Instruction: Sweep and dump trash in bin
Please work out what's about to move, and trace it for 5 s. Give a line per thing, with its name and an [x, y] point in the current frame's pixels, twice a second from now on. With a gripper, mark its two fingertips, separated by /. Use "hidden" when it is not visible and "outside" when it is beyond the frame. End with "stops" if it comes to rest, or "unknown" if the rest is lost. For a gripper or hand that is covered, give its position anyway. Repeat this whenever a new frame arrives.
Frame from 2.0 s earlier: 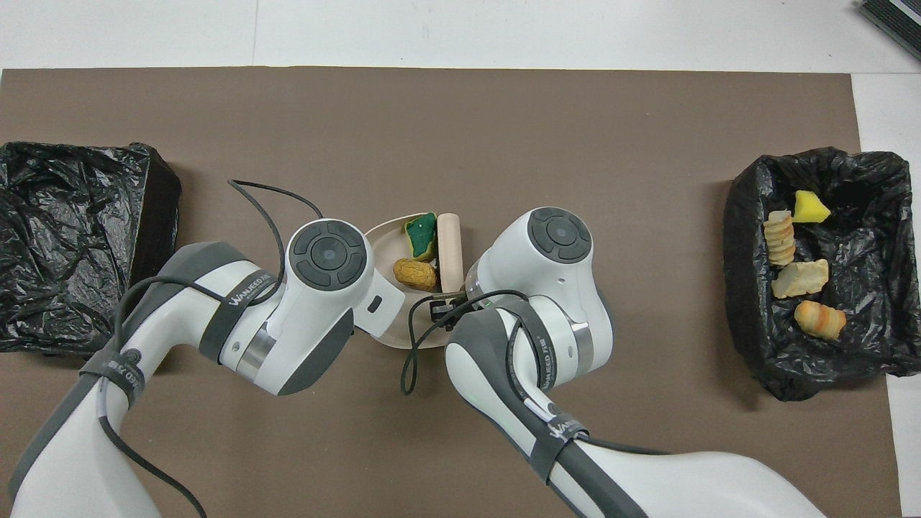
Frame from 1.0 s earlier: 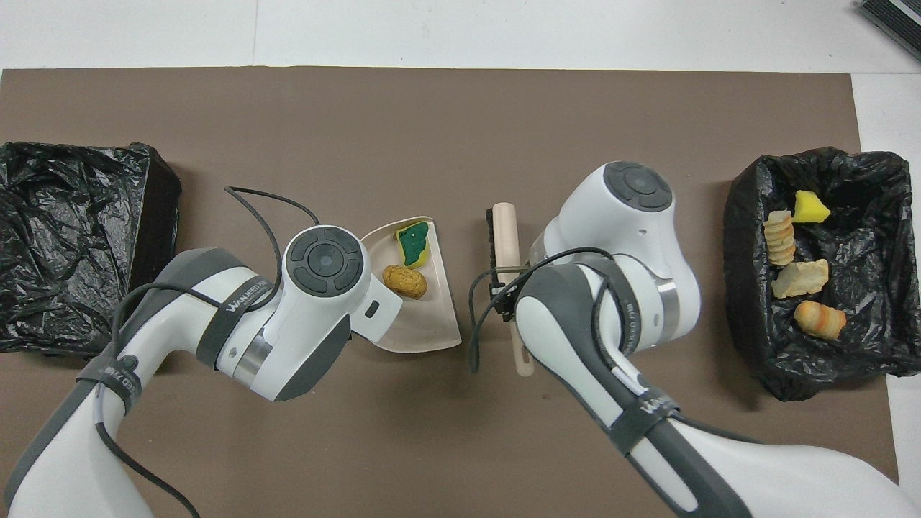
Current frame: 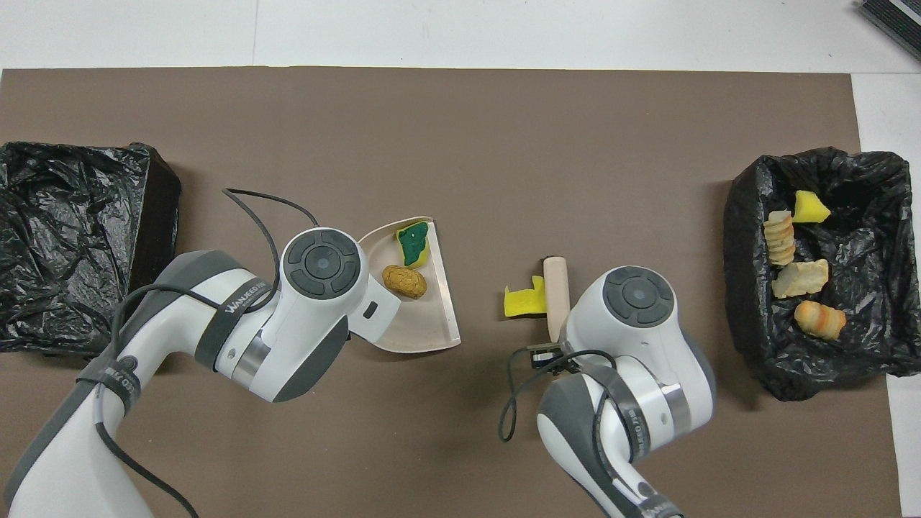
beige dustpan: [396, 289] [396, 289] [393, 288] [343, 275] [227, 250] [116, 232] [29, 230] [5, 243] hidden hidden hidden
beige hand brush: [561, 337] [458, 335] [481, 310] [511, 294] [534, 282] [534, 282] [534, 282] [531, 283] [433, 351] [404, 378] [401, 383]
green and yellow sponge piece: [413, 243] [413, 243] [411, 242] [363, 226] [252, 196] [136, 174] [37, 172] hidden hidden hidden [7, 199]
brown nugget: [404, 281] [403, 281] [401, 279] [352, 265] [239, 240] [127, 225] [33, 226] hidden [24, 256] [84, 255] [94, 255]
notched yellow sponge piece: [525, 298] [418, 321] [398, 324] [344, 310] [226, 287] [117, 274] [29, 277] hidden hidden [1, 292] [23, 299]
robot's left gripper: [335, 309]/[331, 291] [335, 309]/[331, 291] [334, 309]/[330, 291] [283, 292]/[279, 273] [136, 275]/[131, 253] outside outside outside outside outside outside
robot's right gripper: [547, 369]/[533, 370] [451, 371]/[437, 371] [488, 348]/[473, 348] [521, 325]/[506, 326] [551, 311]/[535, 313] [549, 311]/[534, 314] [549, 311]/[534, 314] [524, 328]/[509, 332] [438, 386]/[423, 388] [411, 410]/[396, 410] [435, 392]/[380, 393]

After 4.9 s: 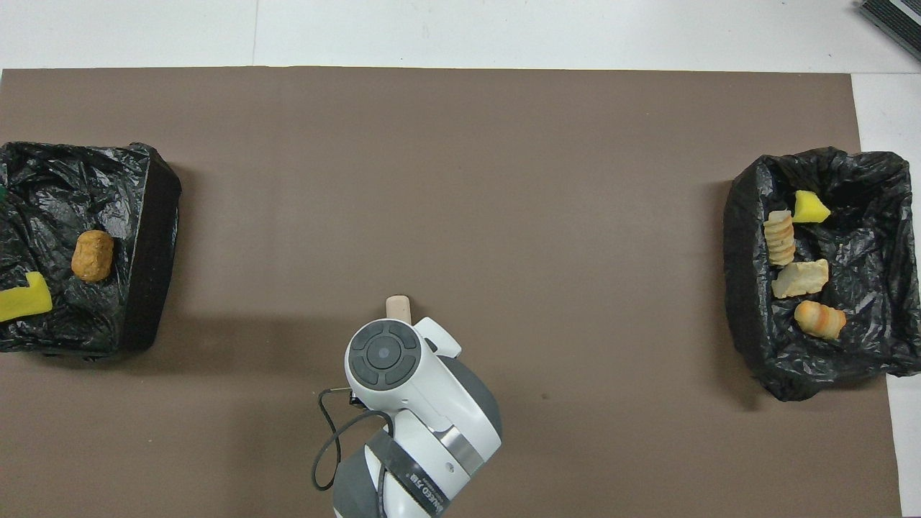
beige dustpan: hidden hidden hidden hidden [69, 196] [238, 172] [342, 157] [387, 155] [407, 165] stops
green and yellow sponge piece: [0, 194] [55, 228] [56, 229] [56, 229] hidden hidden [56, 229] stops
robot's left gripper: outside outside outside outside outside [196, 225]/[178, 211] [344, 201]/[324, 196] [385, 195]/[366, 191] [423, 214]/[405, 211] [415, 204]/[388, 203] [390, 169]/[335, 167]
robot's right gripper: [431, 396]/[382, 397] [468, 350]/[409, 351] [544, 294]/[482, 301] [684, 226]/[619, 238] [815, 227]/[745, 230] [869, 249]/[795, 244] [868, 255]/[793, 251] stops

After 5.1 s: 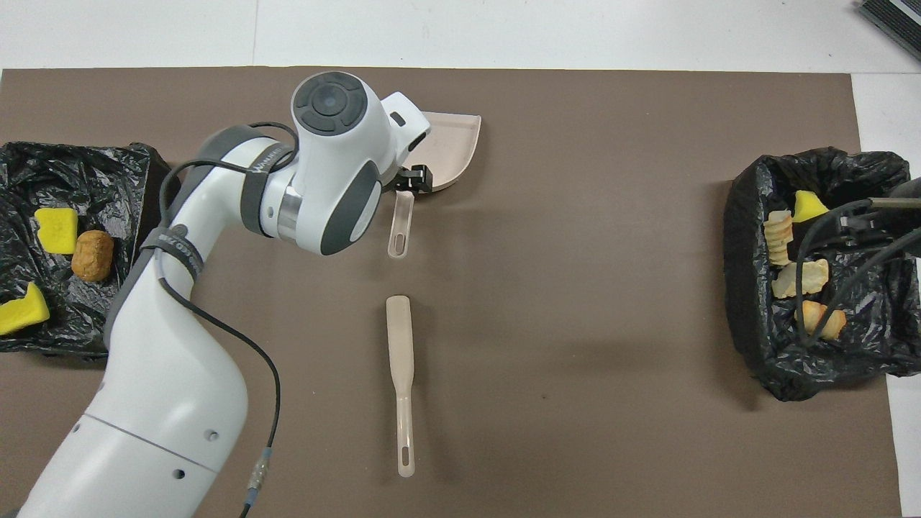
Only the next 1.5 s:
robot's left gripper: [377, 162]/[319, 160] [235, 188]/[165, 177] [107, 236]/[28, 222] [41, 254]/outside

